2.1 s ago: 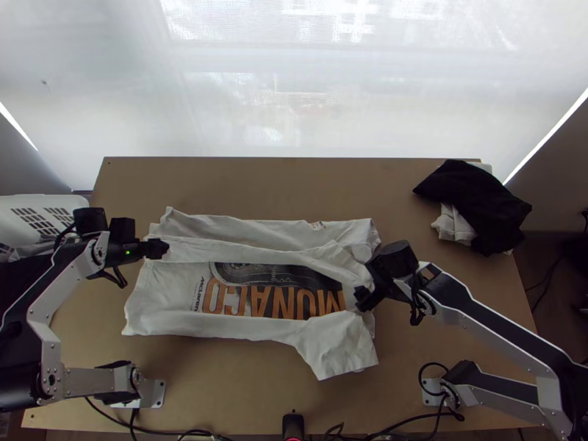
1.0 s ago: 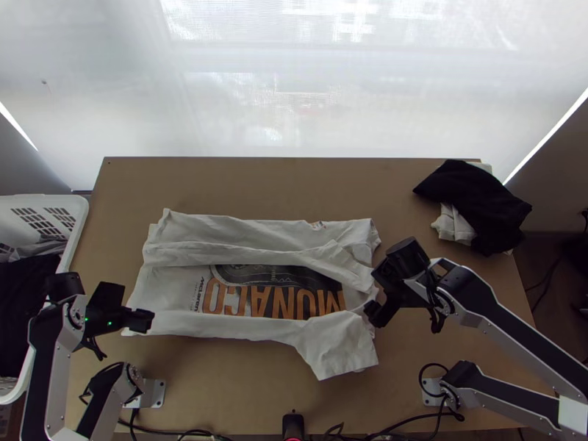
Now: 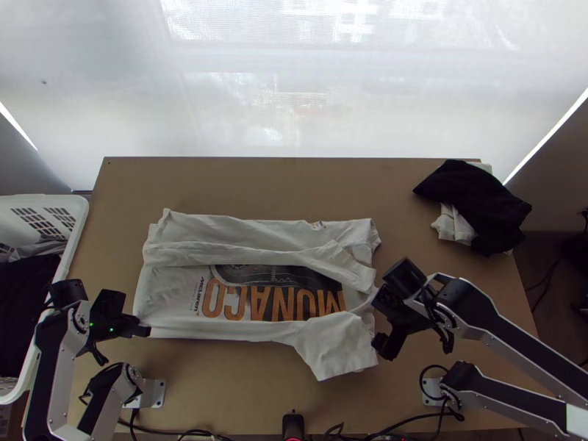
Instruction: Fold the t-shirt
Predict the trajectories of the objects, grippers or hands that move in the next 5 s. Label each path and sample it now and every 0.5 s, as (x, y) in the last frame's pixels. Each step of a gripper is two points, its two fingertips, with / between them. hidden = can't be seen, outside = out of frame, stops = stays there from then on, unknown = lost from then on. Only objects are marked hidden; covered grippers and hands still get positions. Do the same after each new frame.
white printed t-shirt: (264, 284) (264, 284) (263, 285) (263, 284) (262, 277) (262, 266) (267, 257) (270, 251) (273, 244) stops
robot's left gripper: (142, 324)/(142, 324) (142, 324)/(142, 324) (143, 323)/(143, 323) (140, 317)/(140, 317) (130, 299)/(130, 299) (132, 279)/(132, 279) (133, 245)/(133, 245) (136, 226)/(136, 226) (140, 226)/(140, 226) (145, 227)/(145, 227) (154, 216)/(154, 216)
robot's right gripper: (369, 343)/(387, 313) (372, 378)/(383, 346) (360, 364)/(365, 350) (365, 349)/(366, 349) (363, 323)/(363, 322) (360, 292)/(360, 292) (361, 253)/(361, 253) (355, 224)/(356, 224) (349, 196)/(349, 196) (352, 190)/(352, 189) (363, 202)/(364, 202)

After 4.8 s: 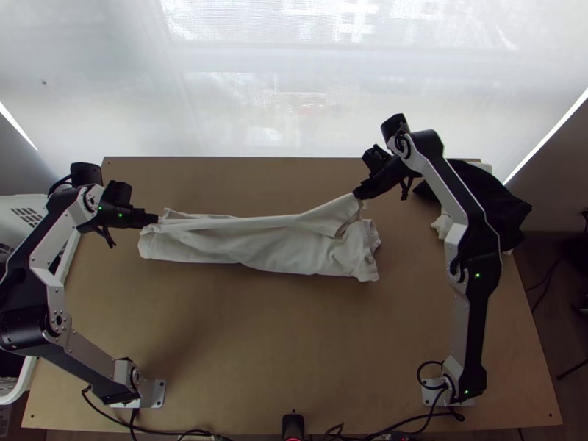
white printed t-shirt: (274, 241) (274, 242) (274, 242) (274, 242) (275, 242) (275, 242) (276, 241) (278, 234) (285, 231) (299, 233) (310, 237)
robot's left gripper: (150, 222)/(150, 222) (158, 214)/(158, 214) (142, 217)/(167, 217) (141, 234)/(167, 234) (144, 238)/(170, 239) (151, 240)/(172, 241) (163, 233)/(165, 233) (177, 199)/(179, 199) (209, 190)/(211, 191) (254, 200)/(255, 201) (303, 217)/(305, 218)
robot's right gripper: (361, 197)/(361, 197) (364, 208)/(364, 208) (345, 204)/(368, 193) (315, 207)/(338, 191) (296, 236)/(317, 216) (292, 258)/(311, 238) (295, 264)/(313, 245) (297, 269)/(315, 251) (303, 250)/(323, 230) (349, 223)/(374, 207) (385, 225)/(414, 214)

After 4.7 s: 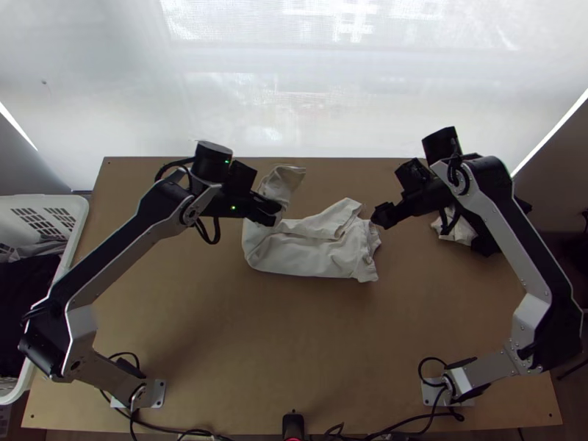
white printed t-shirt: (306, 234) (313, 238) (320, 242) (322, 243) stops
robot's left gripper: (276, 207)/(278, 208) (318, 221)/(319, 222) (347, 237)/(349, 238) (338, 248)/(358, 263) (266, 232)/(288, 243) (253, 240)/(275, 250) (254, 236)/(276, 246) (264, 223)/(286, 234) (273, 227)/(295, 238) (271, 234)/(293, 244) (267, 236)/(289, 247)
robot's right gripper: (367, 220)/(394, 207) (393, 227)/(422, 217) (403, 228)/(434, 220) (400, 231)/(430, 223) (346, 224)/(371, 206) (318, 246)/(340, 227) (348, 258)/(372, 242) (347, 237)/(373, 220) (321, 253)/(344, 234) (345, 269)/(369, 253) (339, 257)/(362, 240)

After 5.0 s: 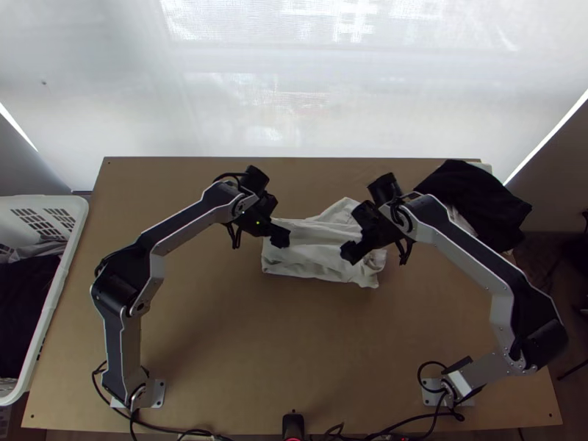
white printed t-shirt: (324, 246) (324, 246) (324, 246) (325, 246) (327, 244) (350, 226) (396, 201) (441, 197) (485, 192) (487, 196) (478, 200)
robot's left gripper: (267, 236)/(289, 247) (269, 216)/(292, 228) (230, 213)/(255, 223) (196, 230)/(222, 237) (193, 246)/(219, 252) (192, 255)/(218, 260) (191, 255)/(216, 260) (186, 259)/(212, 264) (184, 262)/(210, 266) (173, 264)/(199, 268) (167, 256)/(195, 260)
robot's right gripper: (339, 257)/(362, 240) (324, 267)/(341, 236) (314, 282)/(324, 250) (308, 279)/(317, 248) (314, 260)/(317, 251) (332, 233)/(334, 229) (414, 165)/(419, 162) (539, 142)/(546, 141) (551, 168)/(557, 168) (463, 191)/(467, 190) (445, 195)/(478, 192)

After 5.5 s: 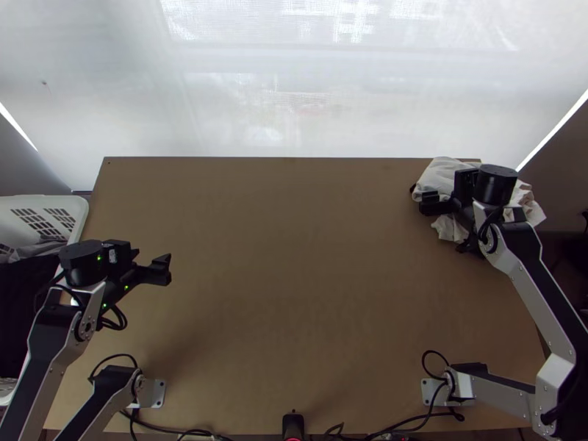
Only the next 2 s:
robot's left gripper: (139, 250)/(173, 256) (123, 259)/(159, 268) (112, 271)/(150, 275) (116, 283)/(152, 285) (116, 284)/(152, 286)
robot's right gripper: (426, 189)/(464, 183) (405, 207)/(443, 201) (410, 229)/(449, 224) (426, 254)/(465, 254) (434, 270)/(465, 279)

